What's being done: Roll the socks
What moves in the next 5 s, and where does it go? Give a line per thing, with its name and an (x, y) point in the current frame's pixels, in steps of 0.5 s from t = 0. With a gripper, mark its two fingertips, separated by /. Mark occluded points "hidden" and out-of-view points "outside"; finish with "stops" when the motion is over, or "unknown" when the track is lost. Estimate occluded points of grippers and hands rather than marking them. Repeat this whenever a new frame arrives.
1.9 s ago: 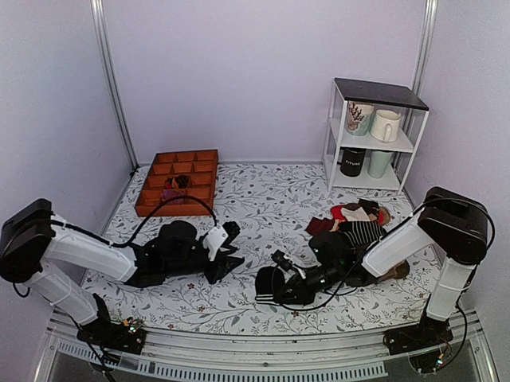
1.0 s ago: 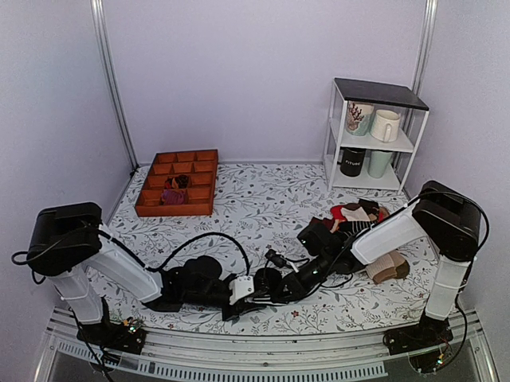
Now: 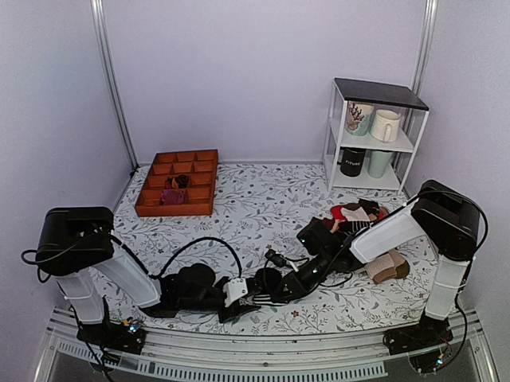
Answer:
black sock with white stripes: (273, 287) (271, 287) (269, 289) (270, 293) (272, 296) (273, 297) (267, 299) (262, 301) (261, 302) stops
robot's left gripper: (257, 293)/(260, 307) (263, 298)/(264, 302) (265, 304)/(265, 305) (266, 311)/(267, 311) (265, 313)/(265, 314) (265, 314)/(265, 314) (260, 310)/(261, 312) (232, 308)/(236, 319) (247, 301)/(250, 319) (251, 312)/(252, 321) (253, 314)/(253, 315)
robot's right gripper: (274, 302)/(275, 301) (274, 302)/(275, 301) (271, 300)/(275, 297) (287, 302)/(289, 285) (283, 313)/(284, 295) (281, 316)/(282, 304) (274, 317)/(274, 312) (268, 317)/(268, 314) (267, 317)/(267, 314) (267, 317)/(268, 314) (267, 317)/(269, 309)

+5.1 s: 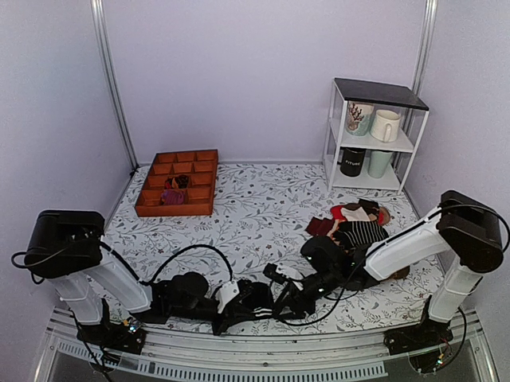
robot's left gripper: (253, 314)/(253, 315) (252, 314)/(253, 314) (253, 314)/(253, 314) (252, 314)/(253, 315) (233, 301)/(237, 311) (229, 295)/(234, 314) (244, 298)/(247, 317) (247, 310)/(248, 317) (245, 315)/(245, 316) (246, 318)/(246, 319) (244, 321)/(245, 321)
robot's right gripper: (273, 316)/(276, 305) (275, 316)/(275, 295) (269, 329)/(268, 310) (267, 316)/(267, 306) (263, 317)/(263, 313) (259, 313)/(260, 310) (261, 314)/(262, 312) (261, 314)/(262, 312) (258, 313)/(261, 308) (273, 315)/(272, 296) (261, 322)/(257, 301)

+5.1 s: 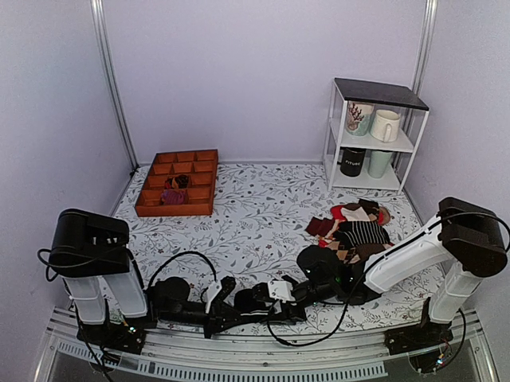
robot's left gripper: (244, 321)/(245, 321) (245, 320)/(245, 321) (236, 306)/(242, 324) (208, 261)/(227, 293) (221, 281)/(230, 302) (233, 299)/(238, 322) (239, 313)/(240, 318) (243, 315)/(243, 316) (244, 316)/(245, 317) (246, 317)/(247, 317) (243, 312)/(248, 320)
robot's right gripper: (260, 322)/(257, 301) (258, 324)/(257, 311) (255, 321)/(255, 315) (256, 320)/(256, 315) (253, 320)/(253, 315) (253, 319)/(254, 315) (254, 319)/(254, 315) (256, 318)/(258, 309) (267, 318)/(267, 299) (260, 319)/(259, 307) (255, 318)/(255, 312)

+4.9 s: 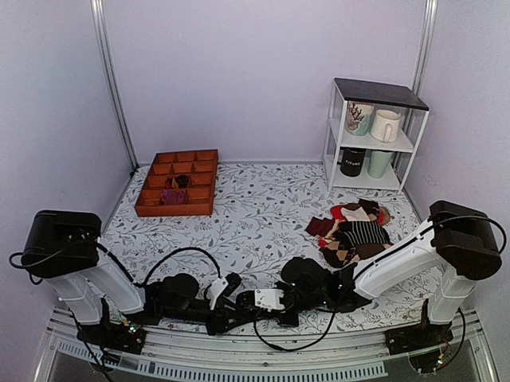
robot's left gripper: (244, 313)/(248, 320) (227, 298)/(236, 318) (234, 305)/(242, 327) (240, 311)/(244, 322) (246, 314)/(246, 314) (248, 315)/(249, 316) (250, 316)/(250, 317) (245, 313)/(249, 320) (228, 300)/(237, 318) (238, 304)/(244, 315) (241, 307)/(248, 321)
robot's right gripper: (255, 318)/(255, 311) (252, 314)/(253, 310) (253, 314)/(254, 311) (254, 314)/(254, 311) (255, 313)/(257, 304) (265, 311)/(263, 290) (262, 319)/(259, 300) (255, 311)/(255, 306) (251, 308)/(252, 304) stops

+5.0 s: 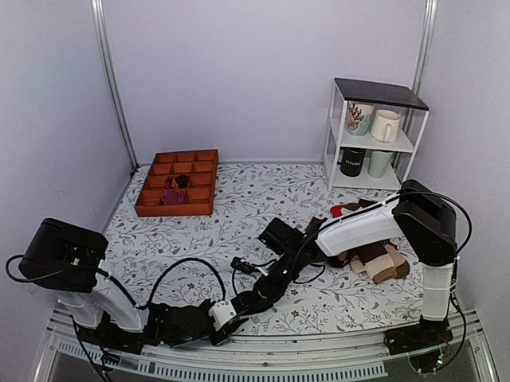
robot's left gripper: (242, 307)/(248, 320) (242, 313)/(242, 313) (242, 313)/(242, 314) (244, 314)/(245, 314) (245, 313)/(246, 314) (219, 289)/(235, 312) (224, 282)/(237, 313) (236, 284)/(246, 309) (238, 296)/(245, 318) (239, 292)/(248, 315) (240, 293)/(247, 308)
robot's right gripper: (252, 309)/(254, 306) (254, 308)/(258, 300) (263, 314)/(260, 295) (261, 318)/(258, 299) (256, 309)/(255, 303) (248, 305)/(248, 300) (250, 304)/(250, 301) stops

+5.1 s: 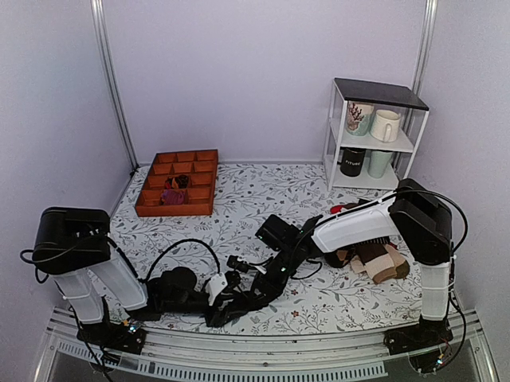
black sock with white stripes: (248, 302) (248, 302) (247, 297) (232, 272) (180, 179) (161, 184) (150, 194) (149, 196) stops
robot's left gripper: (241, 295)/(247, 311) (241, 299)/(245, 311) (246, 303)/(246, 304) (231, 280)/(232, 281) (176, 182)/(177, 182) (155, 191)/(157, 191) (145, 199)/(146, 199) (147, 199)/(148, 199) (147, 203)/(149, 203) (144, 200)/(154, 204) (146, 194)/(157, 198)
robot's right gripper: (251, 304)/(252, 302) (251, 305)/(252, 302) (255, 300)/(258, 295) (274, 248)/(280, 243) (277, 253)/(283, 248) (281, 252)/(286, 247) (283, 258)/(288, 253) (284, 261)/(289, 257) (284, 264)/(289, 261) stops

